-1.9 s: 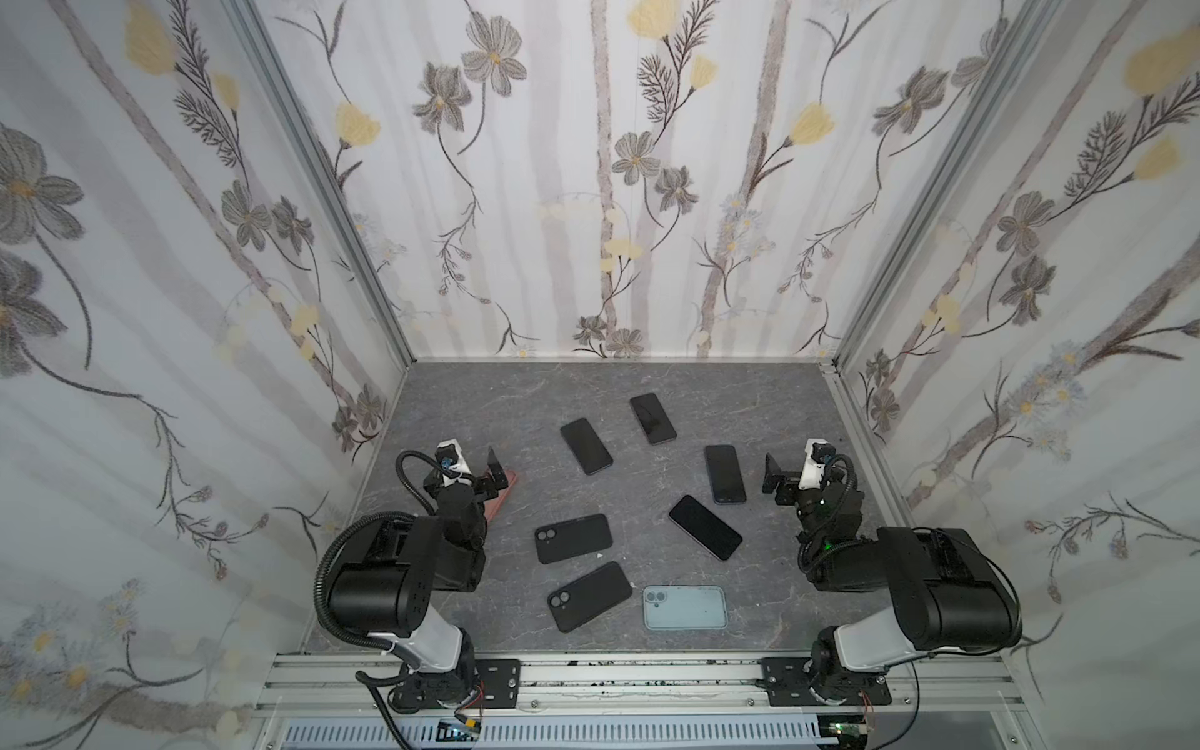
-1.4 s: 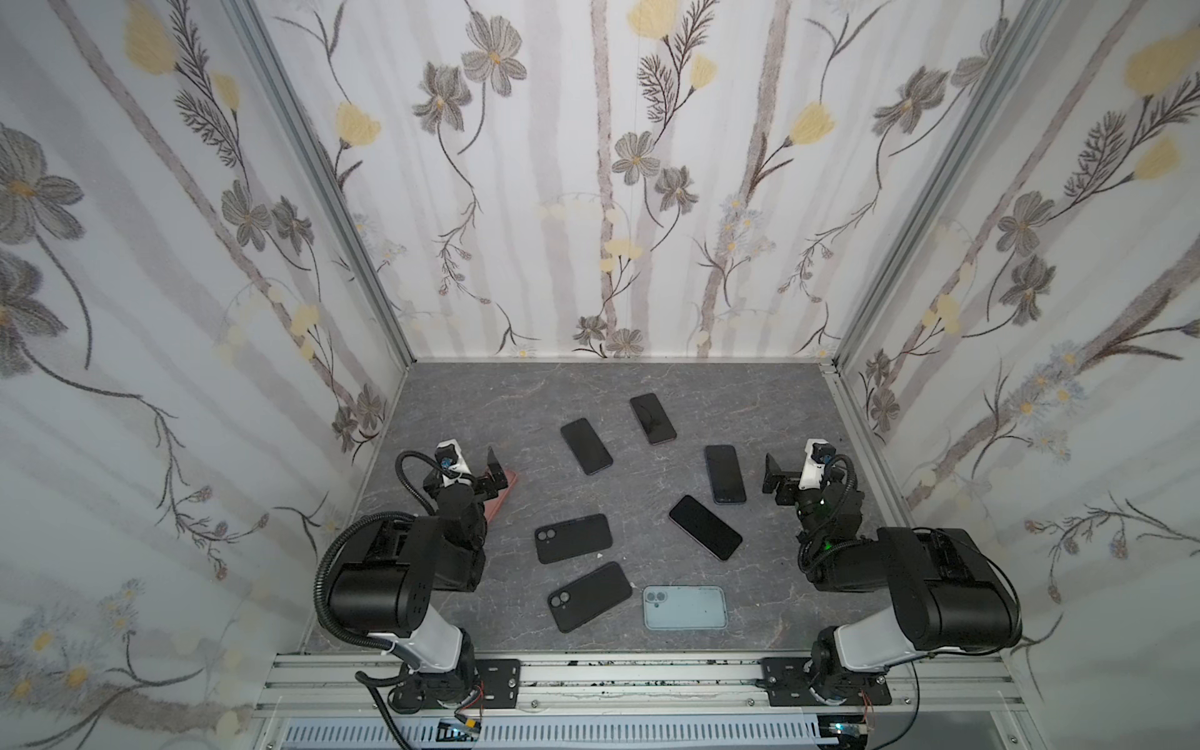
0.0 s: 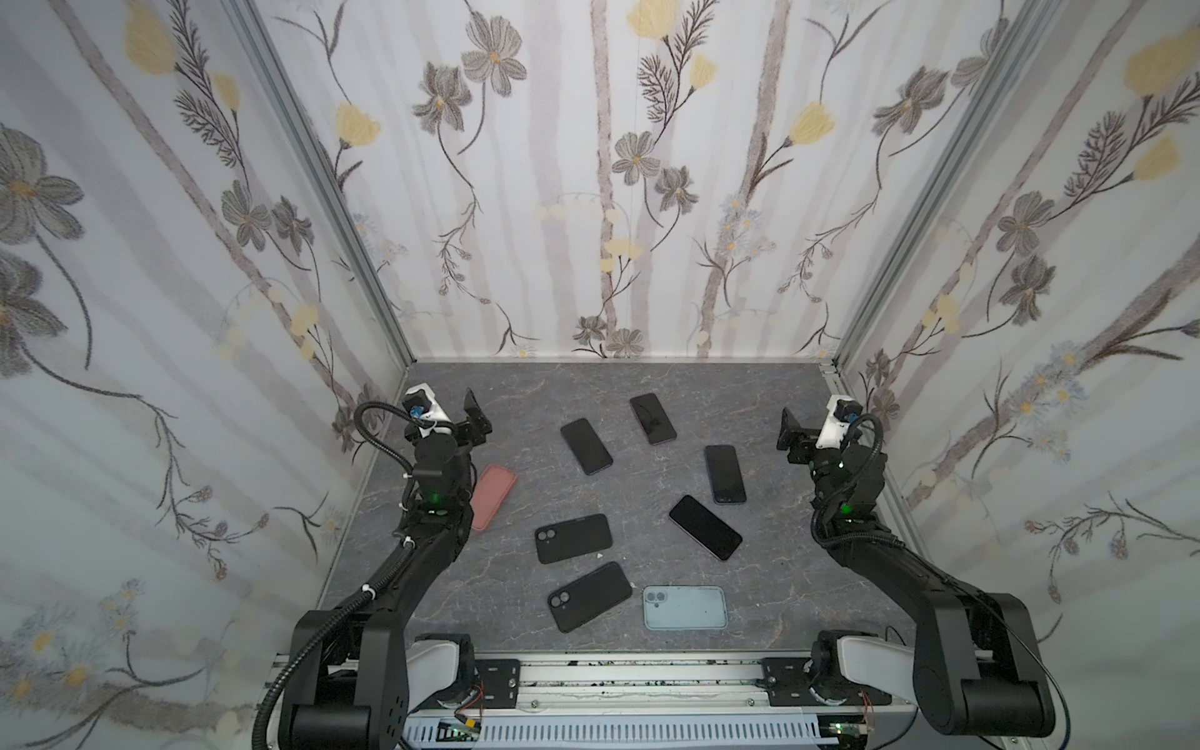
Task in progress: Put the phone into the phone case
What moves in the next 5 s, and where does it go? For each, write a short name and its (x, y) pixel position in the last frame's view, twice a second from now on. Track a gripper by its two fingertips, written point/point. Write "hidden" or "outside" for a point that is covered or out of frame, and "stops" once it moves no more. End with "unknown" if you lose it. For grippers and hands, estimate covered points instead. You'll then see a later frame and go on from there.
pink phone case: (486, 499) (486, 499) (484, 500) (484, 501) (497, 489) (520, 474) stops
left gripper: (422, 390)/(469, 386) (475, 403)/(503, 422) (502, 442)/(524, 459) (517, 456)/(531, 467) (546, 457)/(552, 467) (571, 456)/(572, 468) (575, 448)/(575, 462) (562, 403)/(564, 428) (527, 392)/(546, 399) (503, 407)/(531, 405) (505, 426)/(532, 425)
right gripper: (784, 407)/(831, 409) (687, 393)/(720, 392) (650, 411)/(677, 400) (645, 413)/(671, 402) (647, 410)/(673, 399) (648, 406)/(674, 396) (644, 399)/(672, 391) (621, 382)/(646, 373) (586, 377)/(608, 365) (571, 397)/(593, 381) (575, 428)/(600, 414)

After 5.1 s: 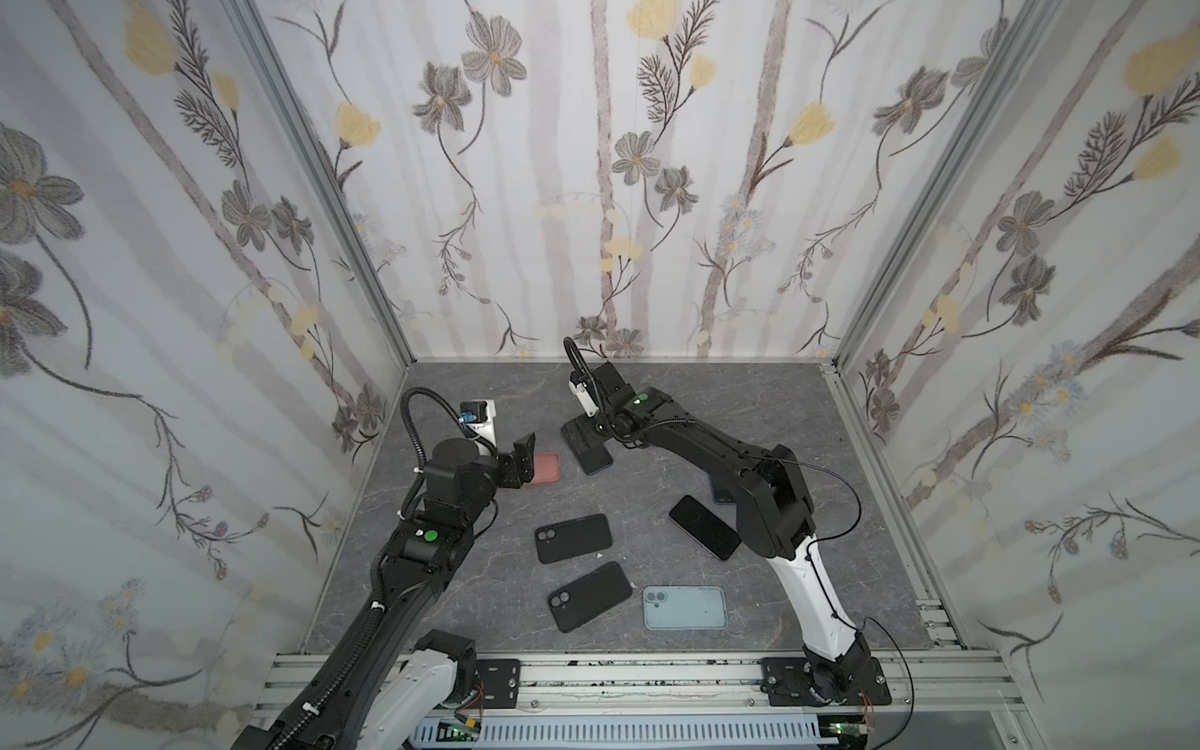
black smartphone: (587, 444) (587, 444) (587, 444) (587, 444) (588, 444) (593, 442) (594, 437) (594, 415) (585, 395) (577, 396) (570, 400)
left gripper: (508, 431)/(534, 431) (511, 438)/(537, 438) (513, 444)/(538, 444) (511, 446)/(536, 445) (504, 442)/(529, 440) (491, 433)/(519, 432) (494, 422)/(518, 424) (510, 394)/(519, 409) (531, 375)/(531, 389) (537, 377)/(536, 389) (540, 382)/(539, 392)

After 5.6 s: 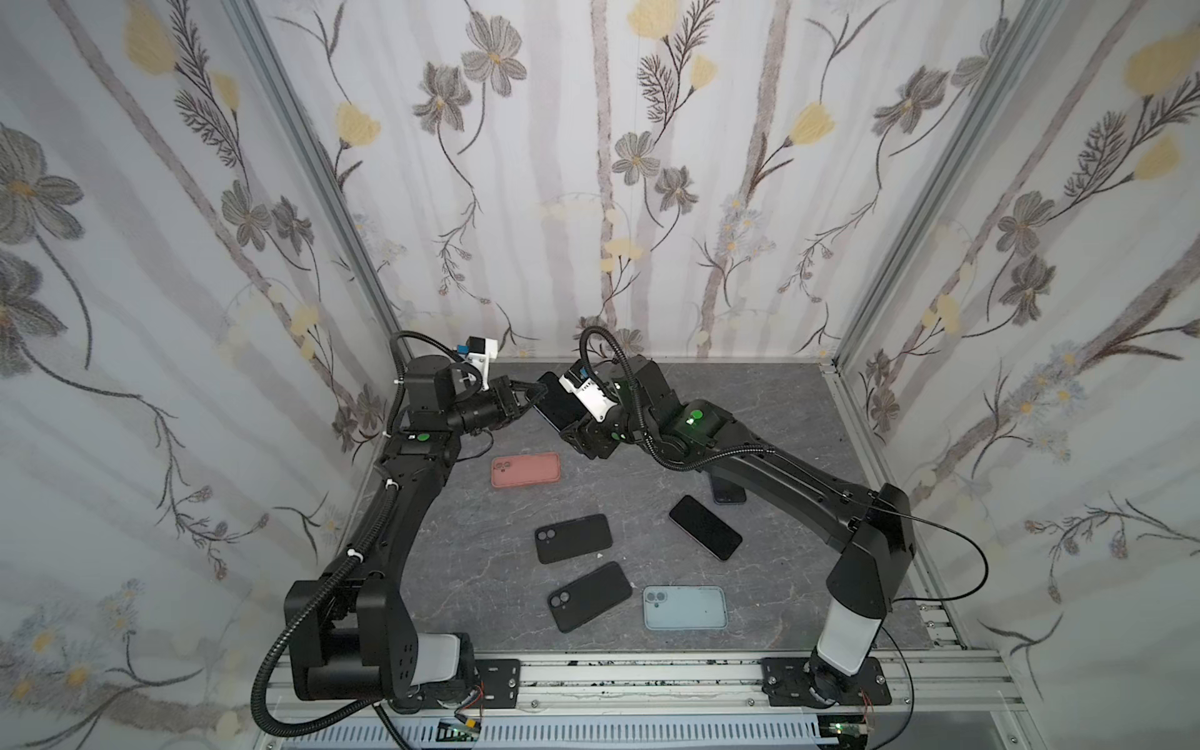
black smartphone: (563, 405) (547, 375) (531, 345) (546, 329) (564, 328) (564, 330) (563, 333) (579, 335) (616, 338) (659, 342) (676, 343)
left gripper: (544, 388)/(544, 396) (521, 361)/(519, 370) (499, 334)/(495, 345) (506, 321)/(505, 333) (519, 319)/(519, 330) (519, 322)/(519, 332) (518, 325)/(518, 335) (505, 327)/(511, 333) (518, 366)/(526, 372) (552, 428)/(558, 439) (575, 456)/(578, 465)
right gripper: (564, 433)/(587, 409) (623, 380)/(641, 379) (681, 326)/(696, 349) (666, 325)/(675, 329) (626, 332)/(632, 322) (611, 334)/(618, 326) (597, 337)/(604, 330) (607, 339)/(615, 334) (641, 343)/(648, 341) (677, 348)/(683, 349) (692, 347)/(697, 351)

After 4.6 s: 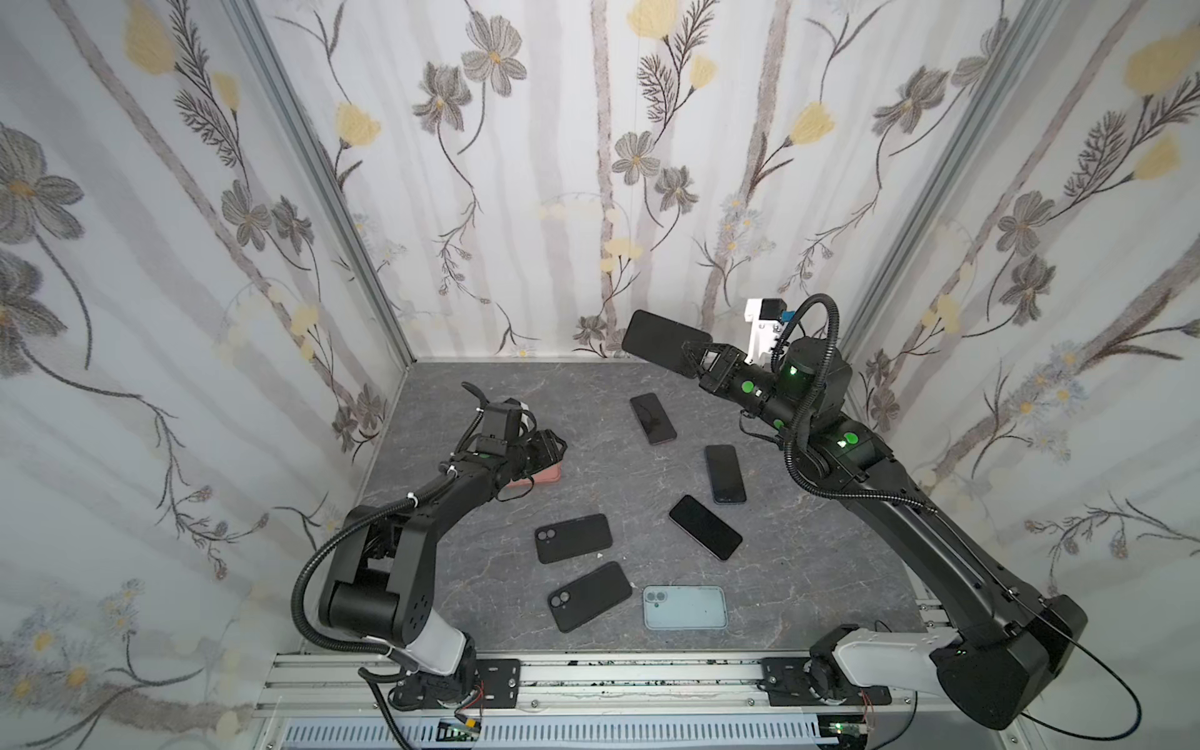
pink phone case: (525, 471) hidden hidden (525, 471) hidden hidden hidden (589, 471) stops
black smartphone: (668, 343) (679, 343) (688, 345) (692, 347) (692, 349) (687, 357) (653, 389) (620, 421) (599, 441) (588, 454) (588, 458)
left gripper: (559, 441)/(564, 452) (579, 459)/(581, 469) (582, 459)/(583, 468) (578, 453)/(578, 462) (602, 461)/(602, 468) (625, 461)/(625, 469) (589, 441)/(590, 449) (553, 420)/(554, 429) (551, 431)/(552, 439) (556, 447)/(556, 453) (560, 457)/(560, 462)
right gripper: (684, 349)/(690, 351) (694, 347)/(699, 351) (703, 349)/(709, 353) (709, 353)/(714, 357) (709, 355)/(715, 358) (704, 362)/(709, 366) (668, 388)/(672, 394) (633, 415)/(635, 422) (614, 433)/(616, 440) (605, 445)/(607, 452) (604, 449)/(606, 456)

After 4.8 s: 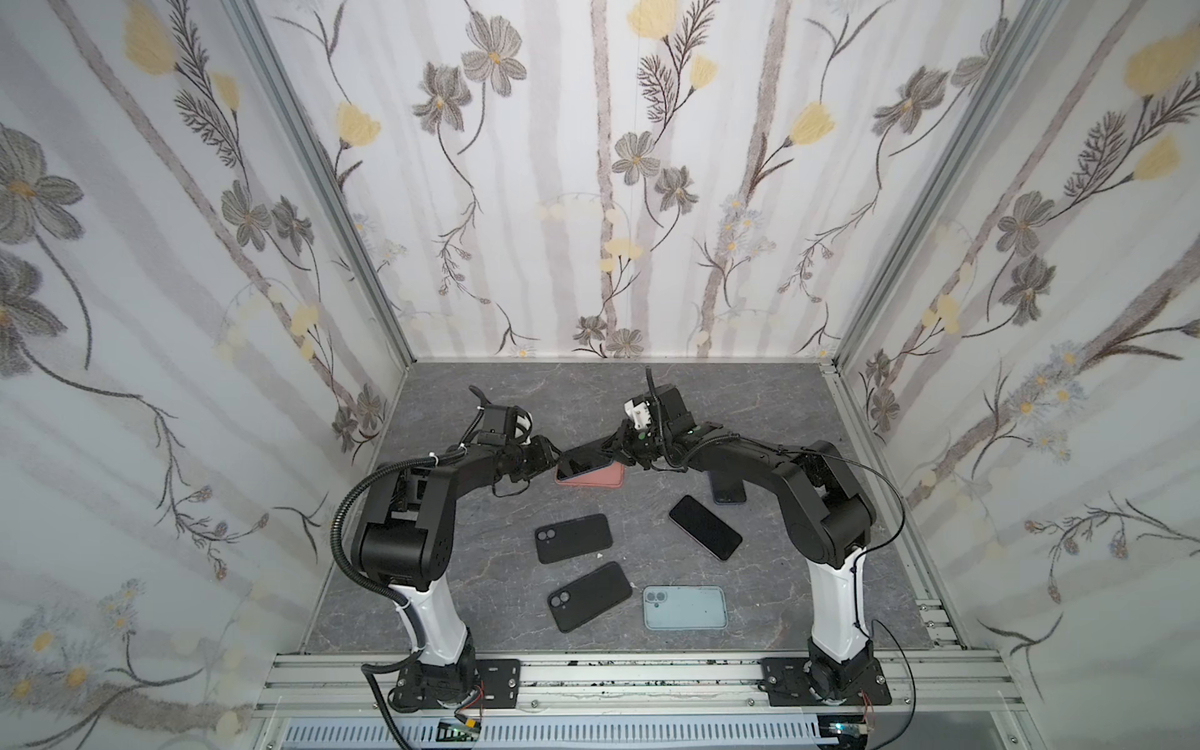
right gripper: (604, 448)/(606, 456) (606, 450)/(607, 457) (605, 453)/(607, 460) (604, 456)/(607, 463) (605, 457)/(609, 465) (611, 456)/(616, 465) (618, 465)/(622, 472) stops

